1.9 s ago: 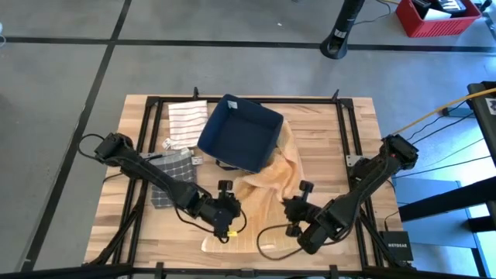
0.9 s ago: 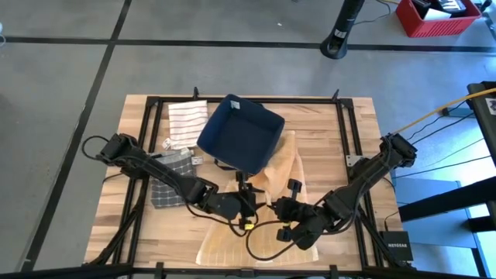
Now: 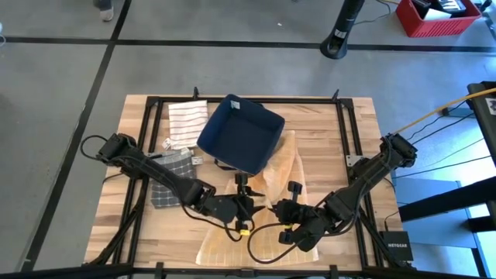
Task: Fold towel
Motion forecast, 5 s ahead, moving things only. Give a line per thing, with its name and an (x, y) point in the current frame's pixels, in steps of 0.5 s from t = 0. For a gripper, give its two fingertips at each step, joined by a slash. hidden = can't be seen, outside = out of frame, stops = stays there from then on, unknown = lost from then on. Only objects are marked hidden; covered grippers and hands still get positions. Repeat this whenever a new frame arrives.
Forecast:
orange checked towel: (263, 209) (263, 209) (263, 214) (260, 221) (260, 221) (260, 222) (259, 222) (258, 227) (258, 236) (260, 236) (263, 234)
robot's left gripper: (264, 195)/(264, 204) (270, 197)/(269, 201) (241, 209)/(241, 209) (214, 227)/(214, 227) (211, 230)/(211, 230) (211, 230)/(211, 230) (212, 229)/(212, 229) (212, 228)/(212, 229) (213, 227)/(213, 228) stops
robot's right gripper: (269, 208)/(269, 207) (267, 208)/(267, 207) (287, 199)/(289, 194) (280, 198)/(284, 189) (268, 171)/(274, 163) (278, 209)/(281, 200) (279, 196)/(283, 186) (280, 185)/(285, 178) (292, 211)/(296, 203) (297, 186)/(301, 178) (300, 184)/(305, 177)

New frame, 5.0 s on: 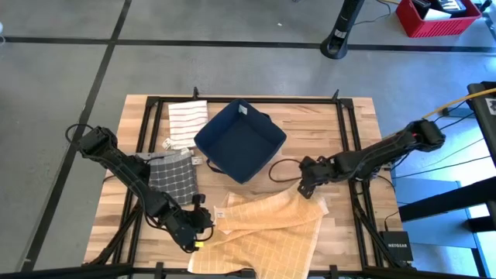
dark blue fabric basket: (240, 140) (240, 140) (240, 140) (240, 140) (240, 140) (262, 134) (298, 122) (305, 118) stops
robot's right gripper: (300, 184)/(305, 177) (298, 186)/(303, 179) (298, 182)/(299, 182) (293, 191)/(296, 185) (262, 179)/(261, 165) (260, 167)/(260, 161) (288, 156)/(288, 155) (302, 150)/(302, 148) (302, 170)/(305, 159) (301, 192)/(305, 183) (297, 182)/(301, 176)

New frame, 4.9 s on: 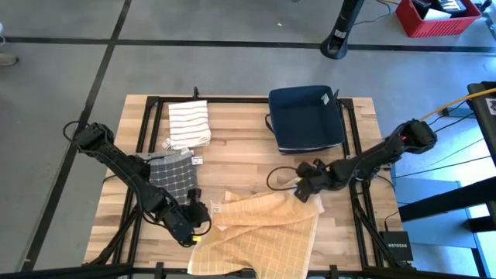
orange checked towel: (260, 232) (260, 232) (255, 224) (248, 207) (244, 205) (243, 214) (243, 218) (243, 218) (243, 218) (243, 218) (243, 208)
robot's left gripper: (210, 219)/(210, 219) (210, 219)/(210, 219) (202, 205)/(202, 206) (191, 167)/(191, 167) (175, 138)/(175, 138) (193, 190)/(193, 190) (193, 201)/(193, 202) (192, 198)/(193, 204) (195, 188)/(198, 194) (197, 192)/(197, 192) (189, 157)/(189, 157)
robot's right gripper: (296, 184)/(300, 178) (295, 183)/(298, 179) (290, 172)/(290, 171) (289, 142)/(289, 141) (299, 126)/(299, 126) (290, 180)/(290, 180) (285, 193)/(285, 193) (285, 193)/(285, 193) (285, 193)/(285, 193) (285, 192)/(285, 192) (297, 152)/(297, 151)

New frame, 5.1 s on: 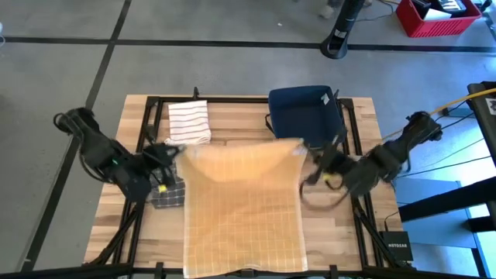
orange checked towel: (243, 207) (241, 180) (240, 168) (243, 177) (246, 195) (247, 202) (247, 203) (247, 204) (247, 206) (245, 211) (244, 217)
robot's left gripper: (187, 148)/(187, 148) (166, 106)/(166, 107) (162, 93)/(162, 93) (177, 120)/(177, 120) (188, 165)/(188, 165) (187, 195)/(187, 195) (189, 213)/(189, 213) (190, 225)/(190, 226) (189, 232)/(189, 232) (186, 238)/(186, 238) (181, 244)/(181, 244)
robot's right gripper: (300, 143)/(300, 142) (307, 99)/(307, 98) (308, 83)/(309, 82) (309, 108)/(309, 107) (307, 143)/(307, 143) (310, 177)/(310, 177) (309, 202)/(309, 201) (309, 214)/(308, 213) (308, 225)/(308, 224) (309, 239)/(309, 239) (308, 251)/(308, 251)

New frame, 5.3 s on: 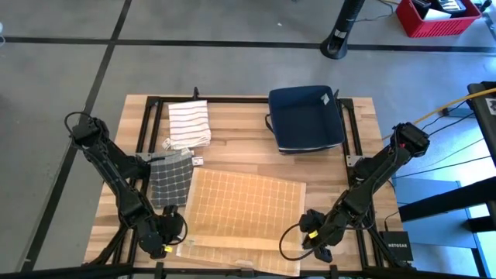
orange checked towel: (243, 221) (243, 222) (243, 222) (243, 222) (243, 222) (248, 222) (258, 221) (263, 221) (262, 220) stops
robot's left gripper: (180, 241)/(179, 241) (179, 243)/(178, 249) (199, 223)/(199, 227) (204, 215)/(204, 219) (205, 219)/(206, 224) (206, 209)/(207, 214) (218, 204)/(219, 208) (208, 196)/(209, 200) (213, 206)/(213, 210) (213, 206)/(213, 217) (209, 206)/(207, 217)
robot's right gripper: (304, 249)/(303, 246) (302, 250)/(301, 242) (291, 247)/(291, 239) (295, 272)/(294, 264) (292, 274)/(291, 265) (288, 226)/(289, 218) (313, 222)/(312, 214) (304, 228)/(305, 220) (305, 228)/(305, 220) (306, 216)/(307, 208) (308, 216)/(309, 208)

